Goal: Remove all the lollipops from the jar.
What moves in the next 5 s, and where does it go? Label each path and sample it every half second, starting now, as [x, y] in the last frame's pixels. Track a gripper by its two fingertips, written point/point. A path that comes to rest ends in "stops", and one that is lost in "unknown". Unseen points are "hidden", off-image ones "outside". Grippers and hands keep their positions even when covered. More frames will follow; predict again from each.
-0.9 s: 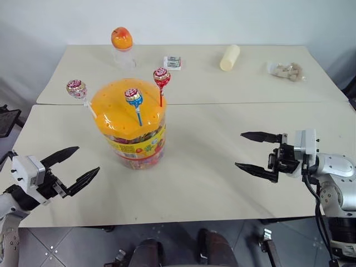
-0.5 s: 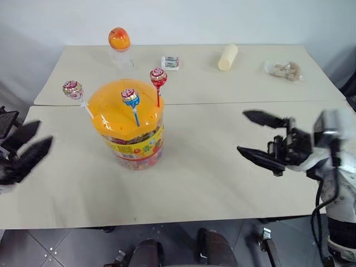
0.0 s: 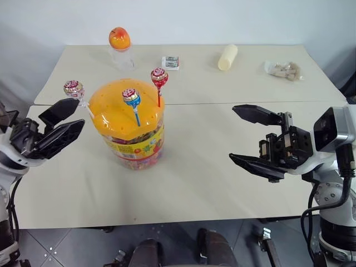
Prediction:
pink lollipop with white stick: [76, 95] [76, 91] [68, 126] [60, 160] [68, 169] [74, 157] [79, 146] [81, 141] hidden hidden hidden
red lollipop: [159, 82] [159, 82] [160, 82] [160, 82] [157, 82] [155, 83] [154, 84] [176, 96] [238, 122] [251, 140] [253, 148]
blue lollipop: [132, 102] [133, 102] [134, 101] [134, 101] [131, 102] [129, 103] [127, 104] [123, 107] [121, 107] [120, 108] [122, 107]
left gripper: [80, 100]/[85, 120] [85, 100]/[88, 102] [71, 134]/[75, 136] [57, 169]/[62, 170] [57, 172]/[65, 177] [61, 148]/[69, 160] [65, 123]/[73, 142] [72, 120]/[79, 144] [86, 135]/[88, 166] [85, 141]/[89, 172] [67, 141]/[73, 166]
right gripper: [233, 108]/[229, 155] [231, 105]/[227, 151] [219, 127]/[220, 171] [206, 149]/[214, 191] [192, 147]/[200, 184] [171, 126]/[175, 152] [151, 104]/[150, 119] [168, 107]/[167, 111] [232, 129]/[231, 132] [252, 135]/[246, 146] [201, 111]/[203, 145]

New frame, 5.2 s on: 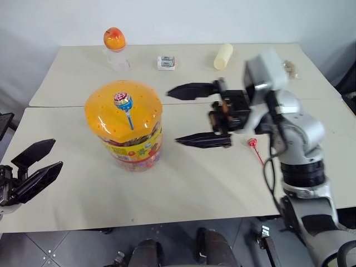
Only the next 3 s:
blue lollipop: [125, 106] [134, 83] [146, 54] [208, 54] [279, 139] [288, 155] hidden
left gripper: [56, 140]/[63, 162] [62, 132]/[69, 156] [67, 127]/[73, 153] [81, 129]/[85, 159] [101, 146]/[106, 178] [91, 146]/[98, 172] [65, 146]/[85, 161]
right gripper: [166, 94]/[175, 140] [142, 79]/[149, 113] [136, 58]/[139, 75] [192, 59]/[191, 64] [278, 136]/[273, 140] [283, 136]/[273, 150] [235, 121]/[229, 150]

